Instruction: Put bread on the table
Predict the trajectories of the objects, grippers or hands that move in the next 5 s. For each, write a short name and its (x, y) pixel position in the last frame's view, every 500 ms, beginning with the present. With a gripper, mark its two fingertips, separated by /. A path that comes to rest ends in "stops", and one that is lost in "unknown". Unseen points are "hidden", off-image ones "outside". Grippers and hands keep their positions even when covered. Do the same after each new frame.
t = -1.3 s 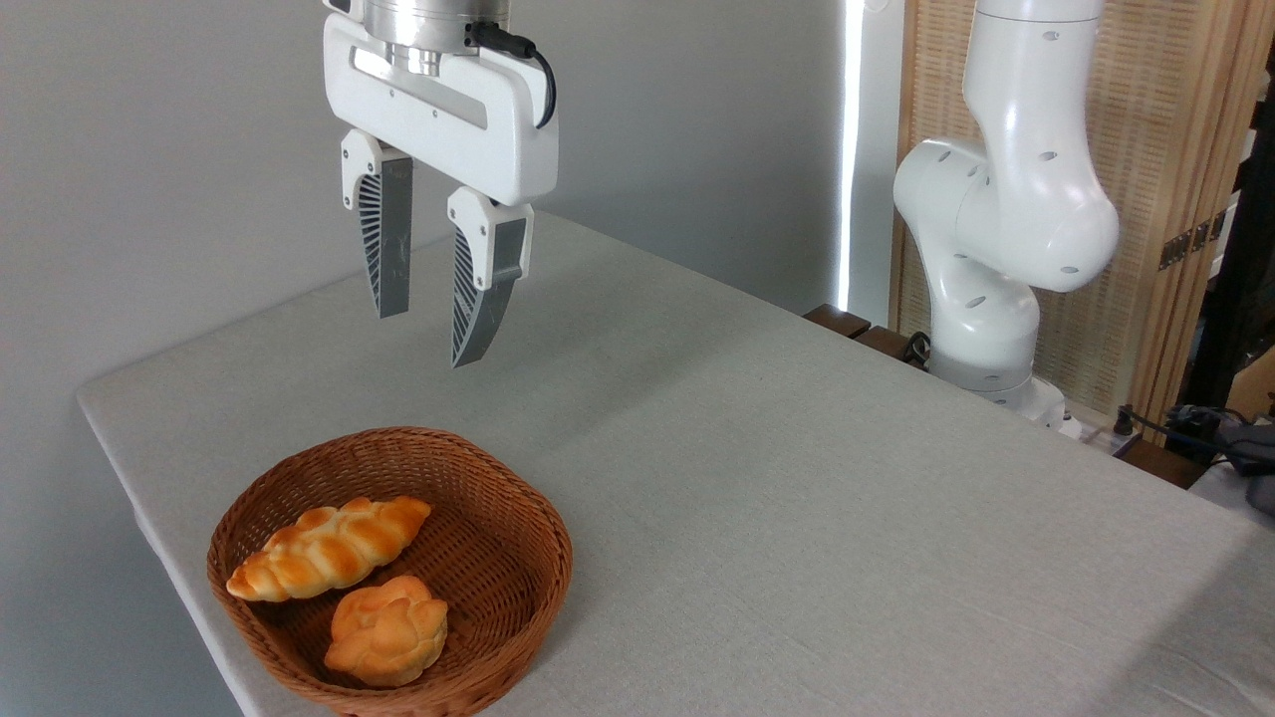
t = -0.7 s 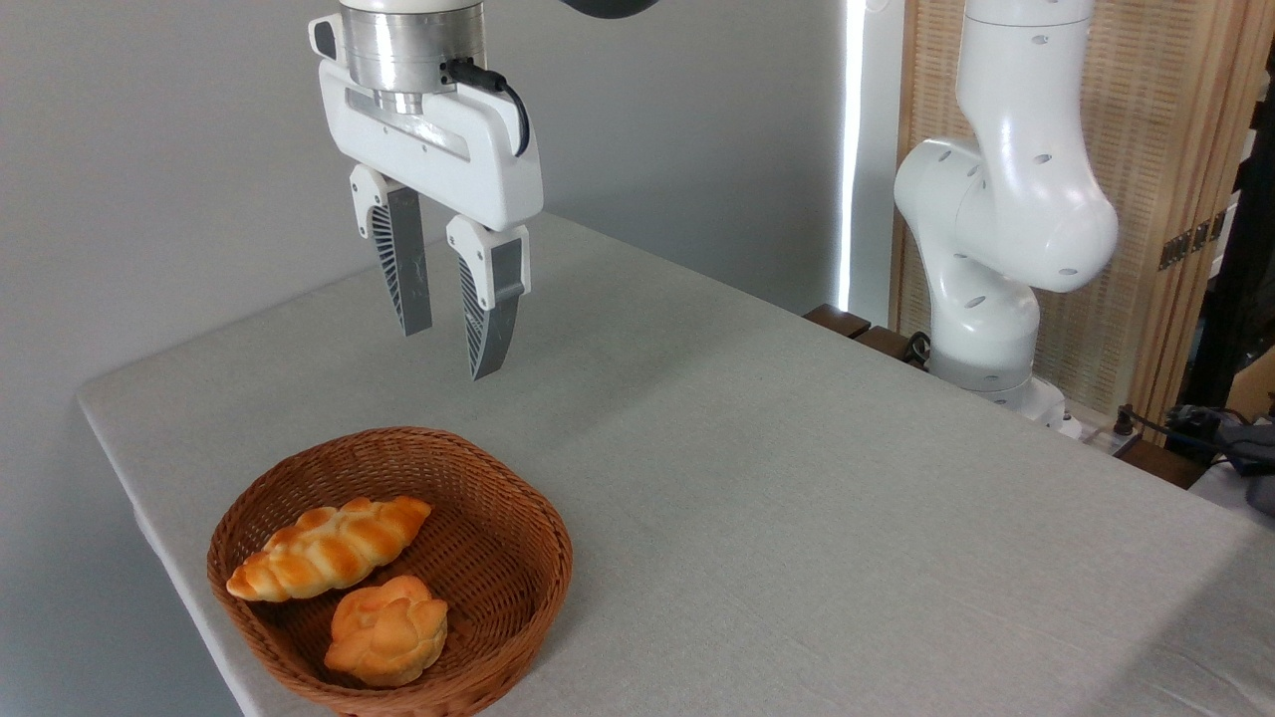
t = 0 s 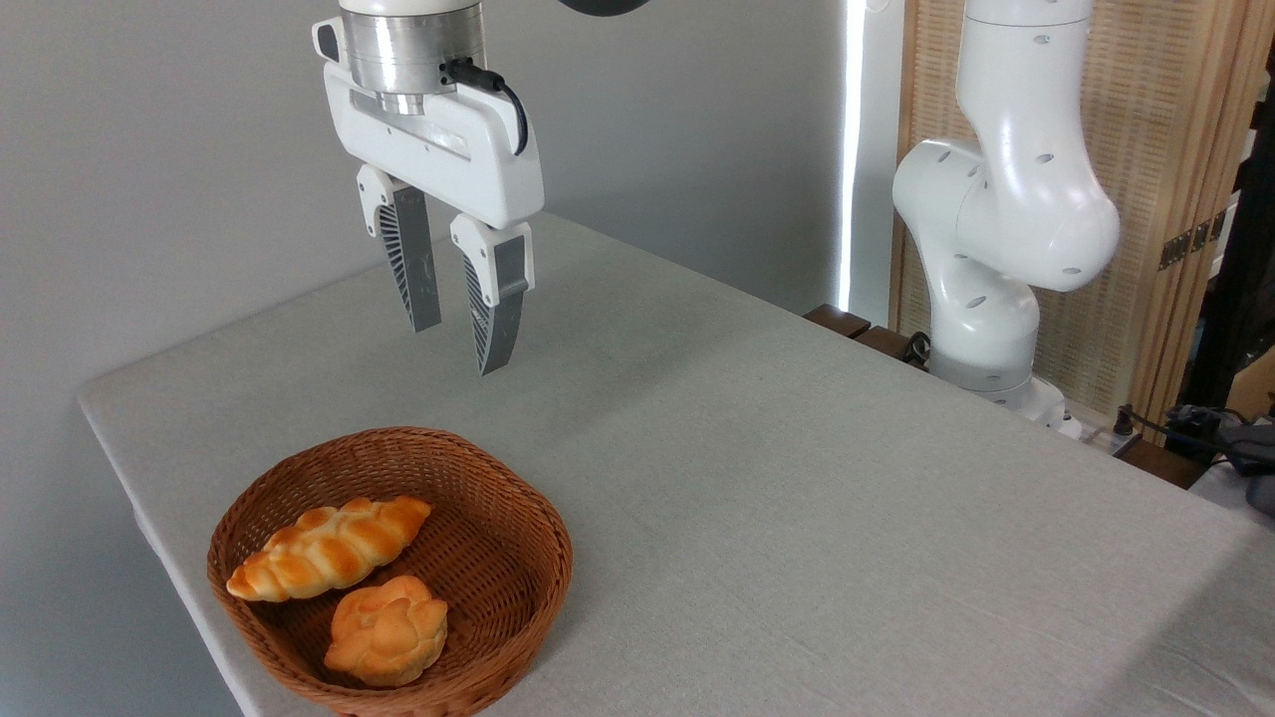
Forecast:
long braided bread: (329, 548) (329, 548) (329, 548) (329, 548) (329, 548) (329, 548) (330, 549) (331, 549) (331, 548) (316, 508) (322, 449)
robot gripper: (426, 329)/(492, 370) (388, 362)/(449, 409) (349, 395)/(407, 447) (317, 434)/(371, 489) (308, 491)/(365, 543) (302, 529)/(360, 578) (301, 537)/(359, 583) (300, 539)/(356, 584) (299, 538)/(352, 582) (289, 497)/(332, 533) (300, 437)/(334, 464)

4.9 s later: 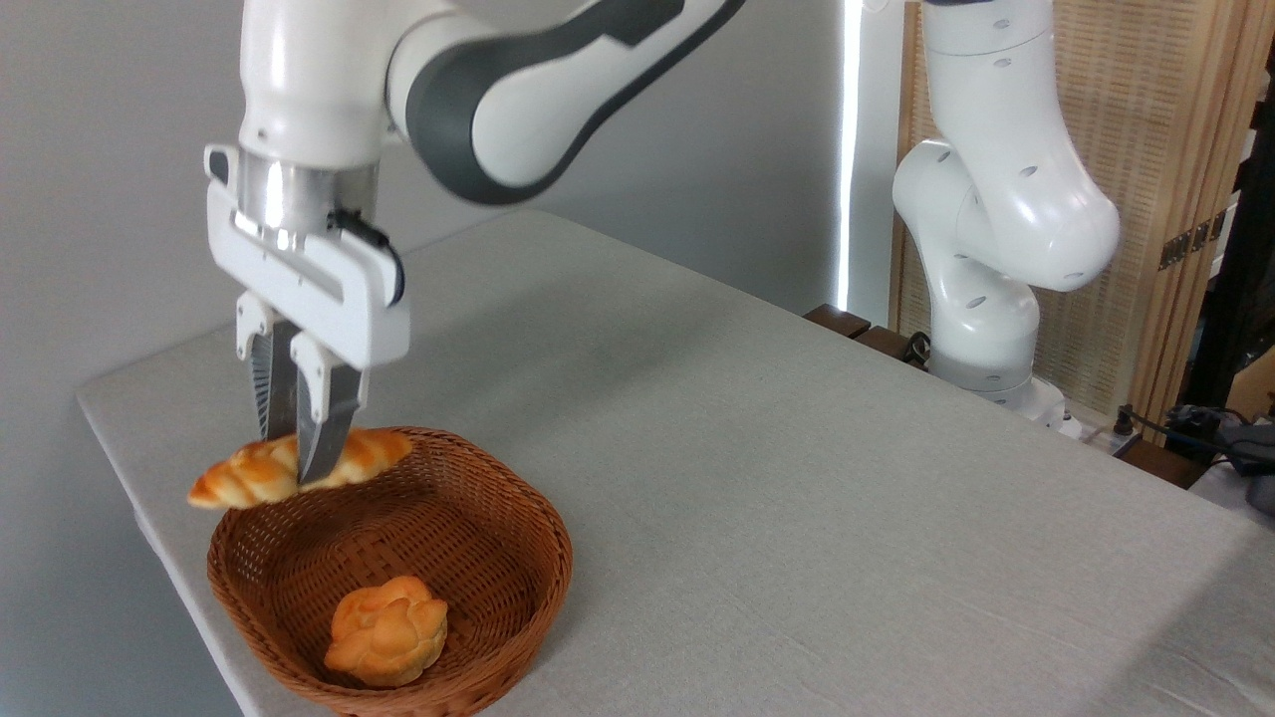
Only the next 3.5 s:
long braided bread: (301, 468) (404, 372) (530, 353) (551, 386) (572, 419) (574, 430) stops
robot gripper: (279, 456)/(313, 484) (385, 361)/(420, 386) (504, 345)/(538, 368) (506, 344)/(550, 372) (508, 343)/(561, 376) (479, 332)/(534, 368) (430, 325)/(486, 365) (420, 339)/(480, 380)

